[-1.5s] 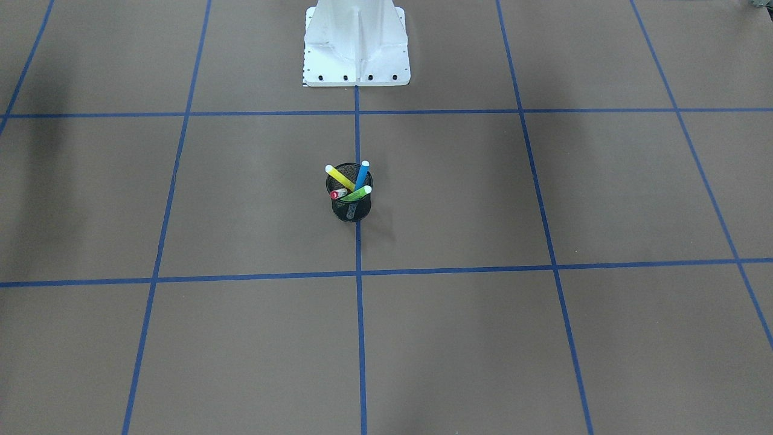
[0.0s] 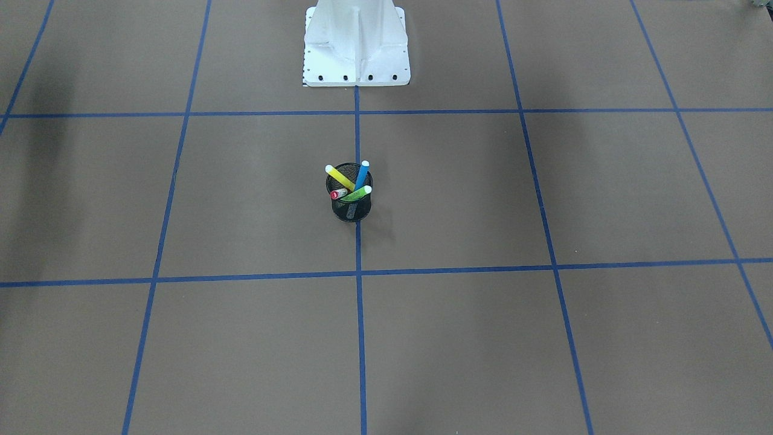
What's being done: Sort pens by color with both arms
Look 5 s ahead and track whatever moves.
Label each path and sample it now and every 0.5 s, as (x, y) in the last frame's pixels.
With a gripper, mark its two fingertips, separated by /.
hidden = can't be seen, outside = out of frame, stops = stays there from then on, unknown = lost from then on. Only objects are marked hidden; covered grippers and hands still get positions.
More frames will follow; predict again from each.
robot's right gripper: outside outside outside (85, 157)/(39, 169) (224, 142)/(177, 153) (339, 133)/(292, 137) (374, 147)/(329, 144) (381, 152)/(341, 147) (386, 161)/(351, 155) (382, 166)/(352, 160) (375, 168)/(354, 164)

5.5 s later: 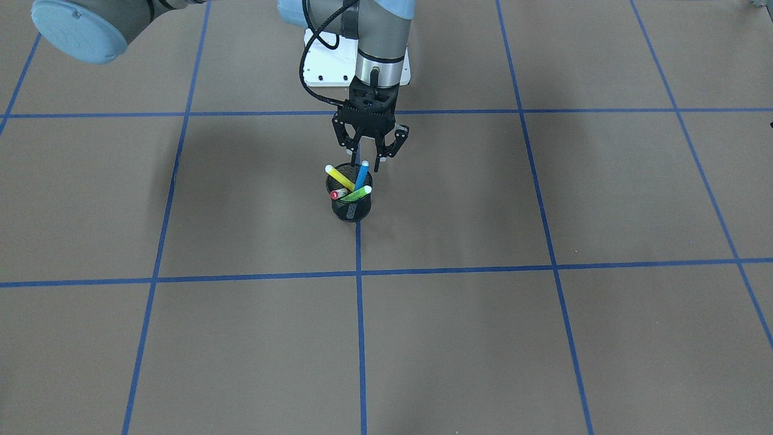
blue pen: (359, 188) (359, 186) (354, 178) (338, 162) (301, 227) (285, 268) (275, 302) (265, 335) stops
robot's left gripper: outside outside outside outside outside outside outside/(772, 125) outside/(772, 125) outside/(772, 125) outside/(767, 126) (718, 137)/(680, 143)
robot's right gripper: (373, 169)/(353, 165) (366, 170)/(357, 168) (360, 155)/(351, 154) (345, 136)/(335, 135) (308, 198)/(297, 196) (283, 292)/(272, 291) (272, 311)/(262, 312) (270, 308)/(261, 308) (273, 304)/(257, 304) (277, 293)/(247, 295) (230, 268)/(185, 270)

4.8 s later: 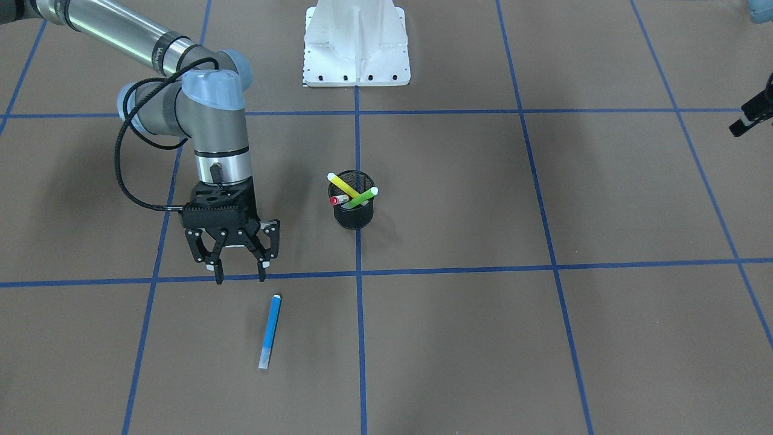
robot's left gripper: outside/(736, 132) (644, 141)/(608, 151) (512, 145)/(476, 165) (452, 149)/(413, 163) (419, 162)/(376, 171) (375, 182)/(328, 194) (351, 192)/(301, 205) (361, 190)/(311, 194) (363, 190)/(316, 190) (347, 192)/(303, 189) (351, 195)/(310, 191)
robot's right gripper: (260, 280)/(225, 283) (192, 261)/(140, 263) (92, 254)/(37, 258) (31, 235)/outside (14, 229)/outside (8, 224)/outside stops

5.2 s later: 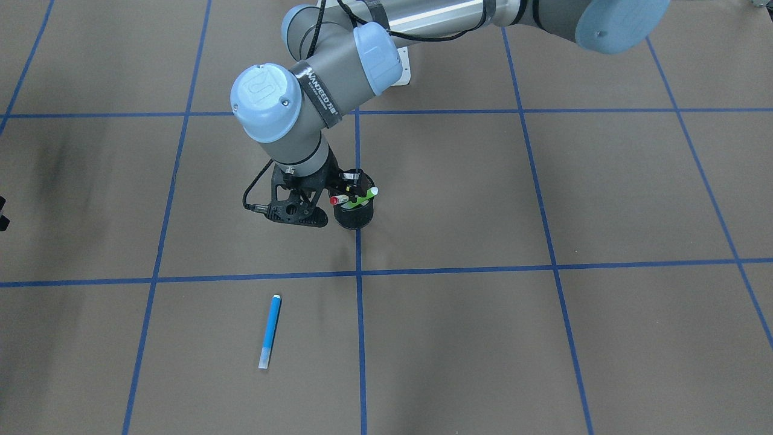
red and white pen: (347, 199) (347, 199) (346, 199) (345, 198) (342, 204) (343, 235) (362, 312) (350, 328) (332, 334) (319, 335) (319, 327)
robot's left gripper: (354, 198)/(312, 194) (355, 205)/(315, 200) (348, 206)/(323, 203) (341, 203)/(332, 202) (337, 197)/(327, 196) (343, 238)/(332, 237) (370, 304)/(358, 302) (366, 317)/(354, 316) (338, 321)/(327, 320) (324, 321)/(313, 320) (323, 318)/(311, 317)
robot's right gripper: (4, 227)/outside (4, 227)/outside (4, 227)/outside (4, 227)/outside (5, 228)/outside (5, 229)/outside outside outside stops

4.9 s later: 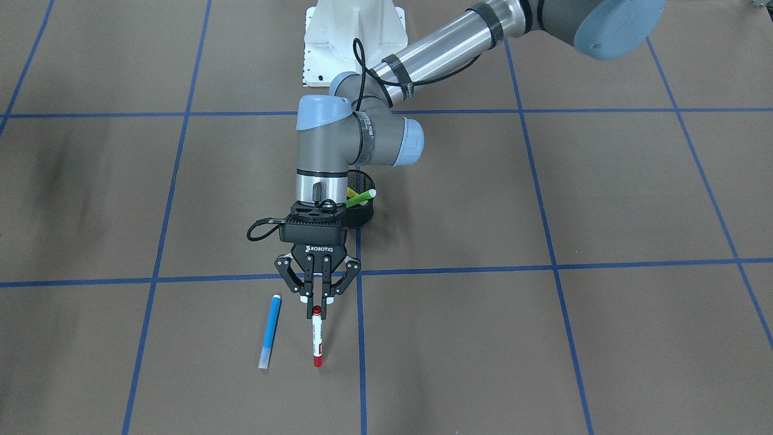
red and white pen: (318, 331) (323, 313) (328, 310) (334, 310) stops
robot's left gripper: (323, 319)/(312, 318) (335, 311)/(296, 308) (331, 301)/(277, 295) (385, 296)/(329, 289) (508, 278)/(452, 268) (615, 250)/(567, 246) (689, 220)/(650, 219) (705, 209)/(669, 208) (707, 207)/(671, 206) (707, 206)/(671, 205) (707, 200)/(672, 199)
robot's right gripper: outside outside outside (8, 253)/outside (121, 245)/(77, 245) (255, 202)/(218, 200) (317, 177)/(280, 176) (343, 175)/(305, 173) (373, 182)/(331, 180) (388, 184)/(343, 182) (395, 186)/(355, 183)

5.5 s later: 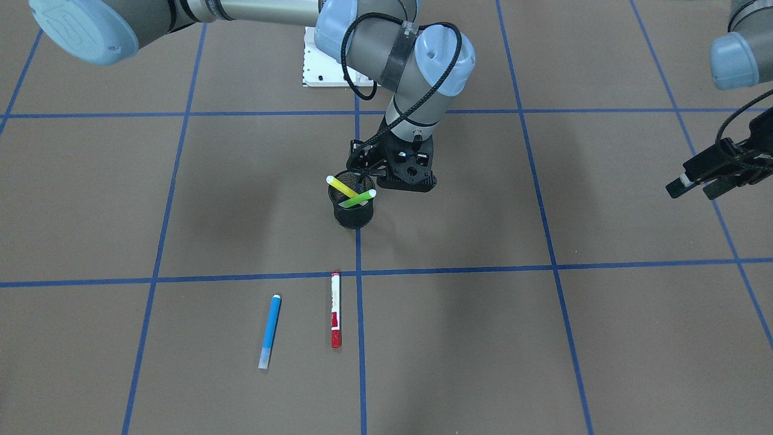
green pen: (355, 201) (355, 201) (355, 201) (355, 201) (355, 201) (357, 201) (360, 202) (371, 217) (374, 280) (378, 326) (380, 334)
robot's right gripper: (391, 182)/(358, 179) (388, 186)/(358, 183) (382, 189)/(355, 187) (378, 192)/(354, 190) (371, 193)/(357, 192) (368, 193)/(361, 193) (376, 189)/(367, 188) (386, 198)/(375, 198) (390, 260)/(379, 261) (385, 303)/(374, 304) (388, 310)/(378, 311)

